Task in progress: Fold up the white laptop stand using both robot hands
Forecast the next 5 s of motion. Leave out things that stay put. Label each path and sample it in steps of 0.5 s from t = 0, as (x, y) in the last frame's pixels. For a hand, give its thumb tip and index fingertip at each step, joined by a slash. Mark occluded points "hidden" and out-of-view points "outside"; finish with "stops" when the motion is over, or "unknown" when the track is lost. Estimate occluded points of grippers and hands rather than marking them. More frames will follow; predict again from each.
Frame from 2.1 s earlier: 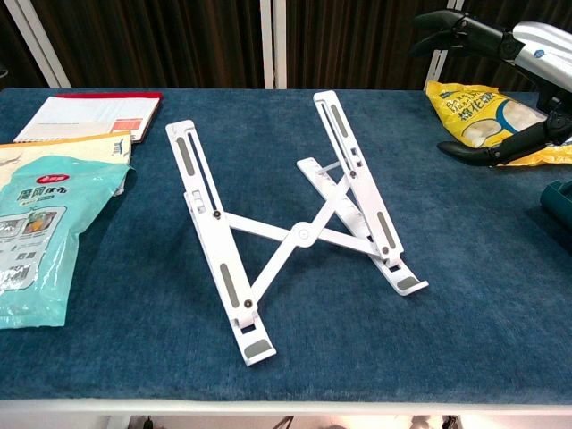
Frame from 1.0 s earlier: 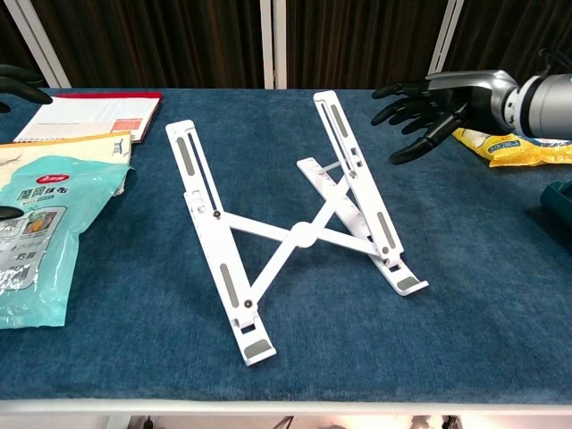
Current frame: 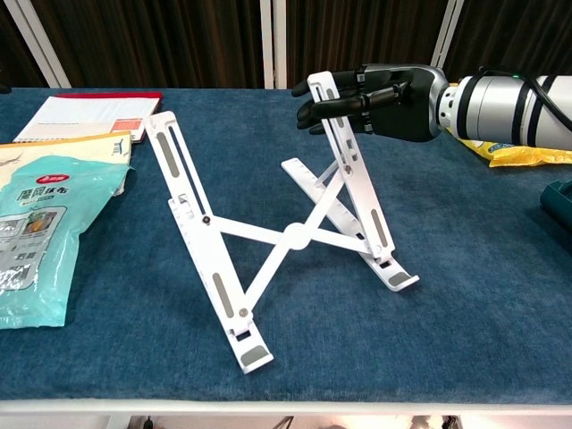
white laptop stand: (280, 223) (286, 216) (292, 219) (295, 213) (306, 200) (326, 203) (323, 214) (326, 218) (331, 216) stops
left robot hand: outside outside outside outside outside outside (17, 109)/(68, 113) (85, 88)/(175, 105) (133, 79)/(256, 109) (180, 95)/(278, 119) (150, 98)/(225, 107)
right robot hand: (312, 111)/(292, 92) (374, 110)/(342, 90) (402, 147)/(367, 125) (387, 162)/(366, 146) (379, 145)/(374, 140) (406, 108)/(399, 107) (430, 144)/(404, 124) (459, 163)/(409, 109) (477, 147)/(417, 64) (474, 112)/(413, 26) (472, 121)/(410, 33)

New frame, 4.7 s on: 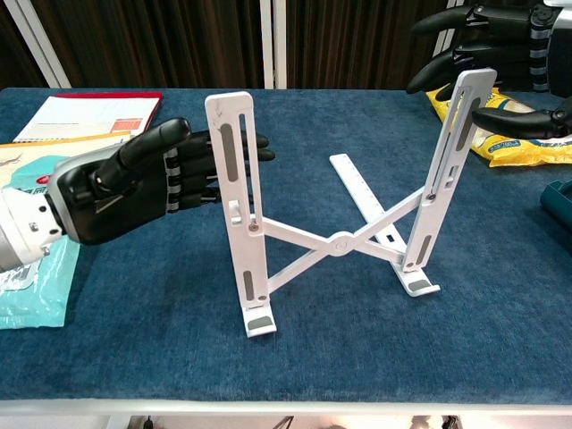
white laptop stand: (330, 212) (330, 212) (330, 212) (333, 223) (333, 222) (322, 208) (318, 230) (317, 237) (317, 237) (317, 237) (299, 235)
left robot hand: (188, 125)/(268, 141) (125, 80)/(197, 84) (118, 92)/(249, 90) (175, 253)/(261, 194) (183, 263)/(234, 172) (143, 231)/(179, 134) (97, 214)/(130, 118) (147, 222)/(190, 133) (201, 229)/(251, 148) (205, 223)/(248, 144) (205, 221)/(246, 148)
right robot hand: (473, 116)/(412, 30) (471, 124)/(408, 35) (471, 125)/(411, 36) (474, 137)/(415, 52) (477, 182)/(419, 97) (403, 163)/(371, 87) (414, 105)/(404, 27) (453, 160)/(444, 106) (471, 225)/(461, 195) (429, 239)/(423, 213) (391, 242)/(383, 218)

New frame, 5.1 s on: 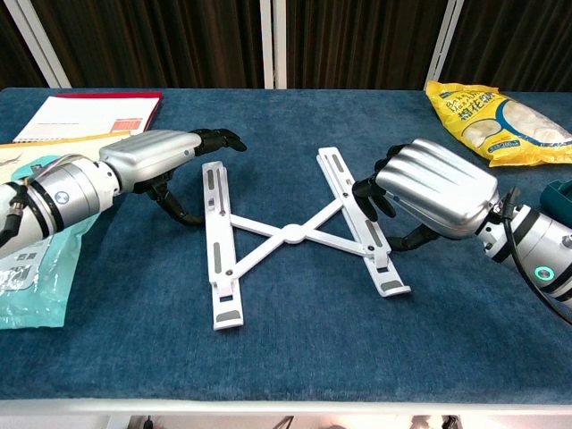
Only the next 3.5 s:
white laptop stand: (294, 234) (279, 228) (265, 230) (252, 232) (252, 232) (249, 231) (259, 230) (265, 231)
left robot hand: (205, 221)/(246, 149) (221, 221)/(259, 152) (203, 214)/(239, 131) (93, 162)/(111, 63) (69, 169)/(82, 72) (56, 163)/(67, 65) (42, 153)/(51, 54) outside
right robot hand: (384, 242)/(375, 219) (341, 245)/(335, 222) (313, 256)/(296, 228) (291, 270)/(209, 235) (303, 254)/(193, 225) (296, 256)/(189, 231) (277, 249)/(219, 230) (318, 224)/(215, 159)

